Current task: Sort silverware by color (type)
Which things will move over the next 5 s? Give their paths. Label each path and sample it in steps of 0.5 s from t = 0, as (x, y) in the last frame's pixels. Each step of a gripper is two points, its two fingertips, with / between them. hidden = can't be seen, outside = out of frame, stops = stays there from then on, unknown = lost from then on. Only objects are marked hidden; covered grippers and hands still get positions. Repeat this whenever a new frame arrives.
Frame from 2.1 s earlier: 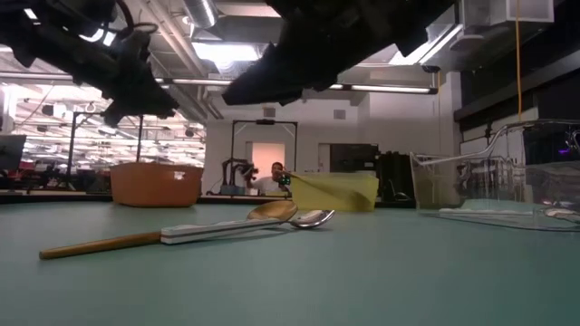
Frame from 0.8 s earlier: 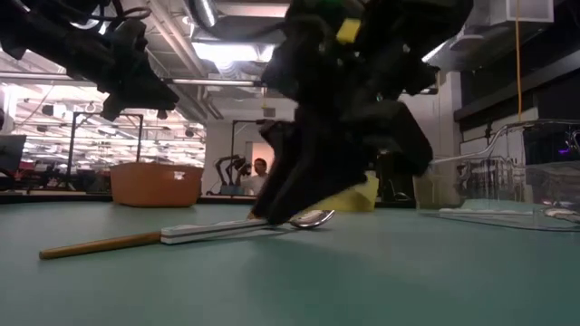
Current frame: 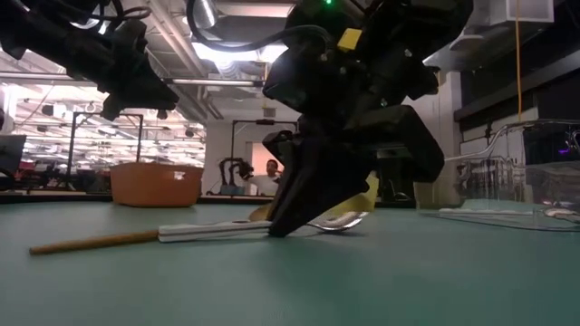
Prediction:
white-handled silver spoon: (259, 227) (259, 227) (265, 219) (315, 108) (364, 26) (406, 61) (449, 96) (485, 135) (498, 191) (500, 206) (500, 212)
robot's right gripper: (274, 235)/(270, 233) (272, 234)/(271, 233) (273, 221)/(272, 221) (284, 98)/(284, 98) (347, 17)/(347, 17) (402, 11)/(402, 11) (439, 60)/(439, 60) (480, 143)/(480, 143) (494, 188)/(494, 188) (501, 209)/(501, 209) (500, 210)/(500, 209)

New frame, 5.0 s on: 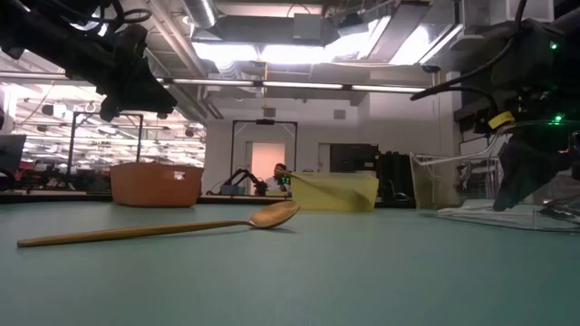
robot's left gripper: (174, 109)/(177, 104) (174, 109)/(177, 104) (174, 109)/(177, 104) (174, 109)/(177, 104) (174, 109)/(177, 104) (178, 88)/(176, 81) (152, 27)/(146, 18) (126, 21)/(118, 12) (129, 40)/(120, 32) (143, 63)/(136, 57) (145, 67)/(138, 61)
robot's right gripper: (500, 210)/(500, 209) (500, 210)/(500, 210) (499, 211)/(502, 209) (502, 208)/(504, 205) (478, 143)/(478, 143) (414, 64)/(414, 70) (344, 29)/(344, 38) (251, 20)/(252, 28) (216, 67)/(217, 73) (216, 132)/(214, 133) (224, 201)/(221, 197)

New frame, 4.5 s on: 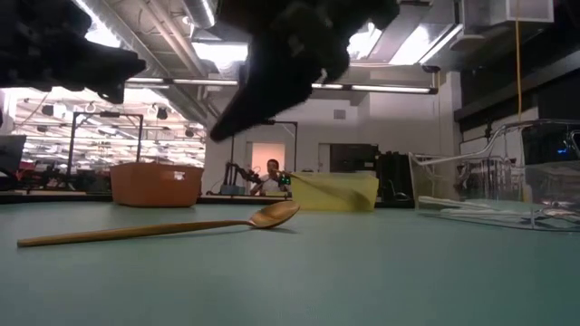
gold spoon: (165, 228) (165, 228) (165, 228) (172, 226) (179, 225) (198, 152) (242, 71) (283, 90) (299, 117) (309, 143) (317, 170)
robot's left gripper: (143, 63)/(136, 57) (145, 67)/(138, 61) (144, 69)/(138, 63) (144, 72)/(137, 66) stops
robot's right gripper: (216, 132)/(214, 133) (224, 201)/(221, 197) (237, 233)/(232, 227) (238, 233)/(237, 231) (238, 233)/(238, 233) (249, 167)/(249, 167) (285, 64)/(285, 64) (312, 81)/(312, 81) (323, 113)/(323, 113) (323, 140)/(323, 140) (333, 177)/(333, 177)

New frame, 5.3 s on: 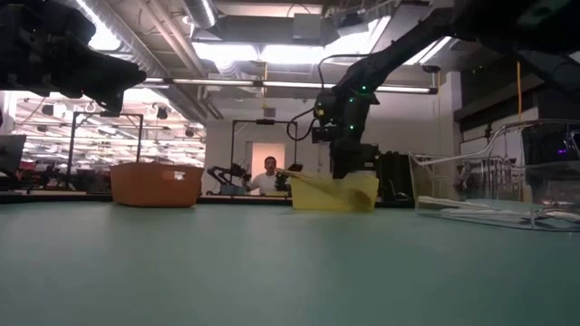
robot's right gripper: (333, 185)/(333, 185) (339, 190)/(339, 190) (338, 190)/(338, 189) (338, 190)/(338, 189) (335, 183)/(335, 183) (342, 129)/(341, 129) (384, 55)/(384, 55) (421, 58)/(421, 58) (450, 79)/(450, 79) (466, 78)/(466, 78) (459, 90)/(459, 90)

